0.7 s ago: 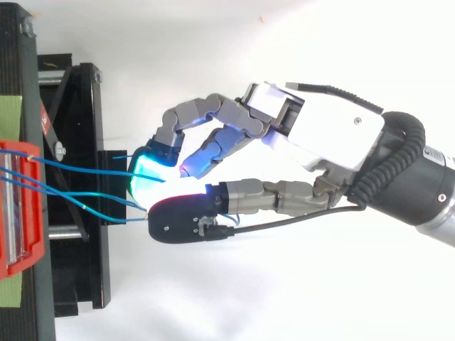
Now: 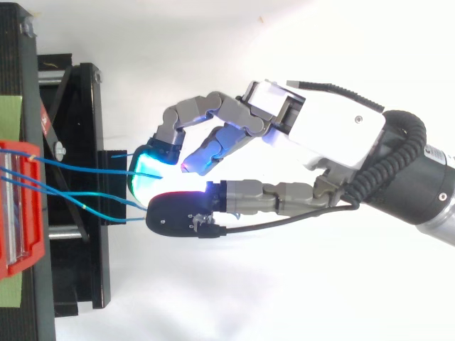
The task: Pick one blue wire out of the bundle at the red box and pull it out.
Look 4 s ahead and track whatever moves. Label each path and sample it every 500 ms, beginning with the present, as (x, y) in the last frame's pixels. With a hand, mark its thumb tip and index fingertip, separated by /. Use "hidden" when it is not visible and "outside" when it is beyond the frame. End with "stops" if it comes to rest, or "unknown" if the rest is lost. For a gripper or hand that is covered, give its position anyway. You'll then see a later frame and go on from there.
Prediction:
blue wire: (85, 170) (89, 168) (92, 166) (94, 165) stops
five-fingered robot hand: (150, 209)/(144, 202) (155, 205)/(150, 197) (161, 201)/(157, 191) (165, 199)/(162, 188) stops

